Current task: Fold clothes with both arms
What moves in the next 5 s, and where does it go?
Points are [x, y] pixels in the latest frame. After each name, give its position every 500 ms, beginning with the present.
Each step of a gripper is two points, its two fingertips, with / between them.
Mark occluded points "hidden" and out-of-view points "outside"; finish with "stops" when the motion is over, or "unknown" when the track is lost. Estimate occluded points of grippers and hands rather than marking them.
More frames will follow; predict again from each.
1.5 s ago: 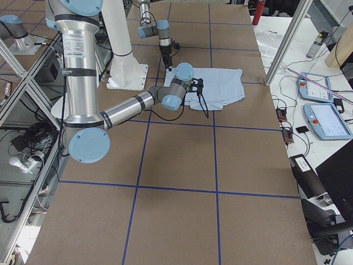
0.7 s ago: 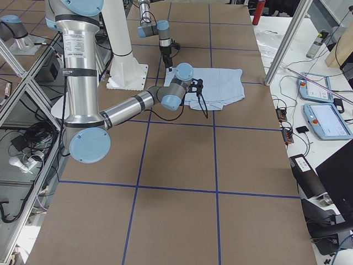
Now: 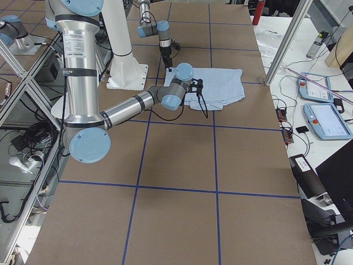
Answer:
robot's right gripper: [182, 88]/[180, 102] [182, 88]/[180, 102] [182, 88]/[180, 103] [182, 89]/[180, 103] [182, 89]/[180, 103] [182, 89]/[180, 103] [182, 89]/[180, 103] [176, 85]/[173, 98] [175, 80]/[170, 90] [169, 82]/[162, 90] [169, 84]/[162, 92]

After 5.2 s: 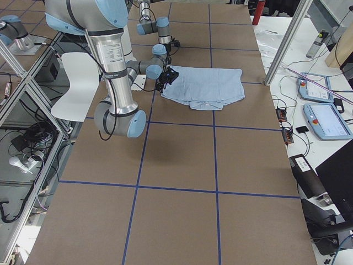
light blue shirt: [205, 87] [205, 87] [205, 87] [205, 87] [205, 87] [205, 87] [205, 87] [196, 84] [187, 82] [183, 81] [187, 81]
robot's left gripper: [168, 70]/[168, 70] [168, 70]/[168, 70] [168, 70]/[168, 70] [168, 70]/[168, 70] [169, 70]/[169, 70] [169, 70]/[169, 70] [167, 68]/[167, 68] [161, 59]/[161, 59] [151, 50]/[151, 50] [150, 48]/[150, 48] [170, 50]/[170, 50]
robot's right gripper: [170, 85]/[162, 93] [170, 87]/[162, 94] [169, 88]/[161, 96] [168, 89]/[161, 95] [165, 91]/[163, 93] [165, 90]/[165, 90] [165, 83]/[165, 83] [160, 76]/[160, 76] [151, 66]/[151, 67] [158, 67]/[157, 67] [177, 69]/[177, 69]

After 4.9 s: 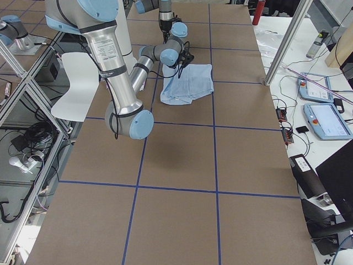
light blue shirt: [186, 81] [190, 81] [193, 81] [194, 82] [195, 82] stops
robot's left gripper: [167, 50]/[167, 50] [187, 55]/[187, 56] [200, 58]/[200, 58] [204, 61]/[204, 61] [208, 61]/[208, 61] [210, 62]/[210, 62] [212, 57]/[215, 59] [211, 44]/[214, 48] [207, 23]/[208, 27] outside/[202, 4] outside
robot's right gripper: [174, 68]/[174, 68] [195, 73]/[195, 73] [211, 75]/[211, 75] [216, 79]/[216, 79] [214, 82]/[214, 82] [216, 79]/[213, 83] [220, 72]/[214, 81] [225, 75]/[221, 85] [228, 101]/[229, 112] [222, 136]/[226, 152] [206, 160]/[212, 179]

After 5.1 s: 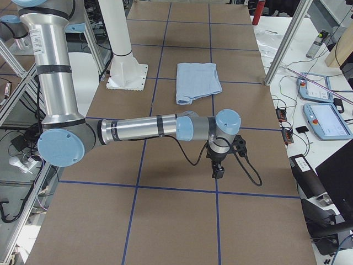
robot's right gripper: [206, 161]/[211, 180] [198, 171]/[202, 190] [194, 169]/[193, 189] [192, 171]/[190, 190] [190, 169]/[188, 189] [191, 167]/[188, 187] [191, 168]/[188, 187] [191, 167]/[188, 186] [191, 170]/[189, 189] stops

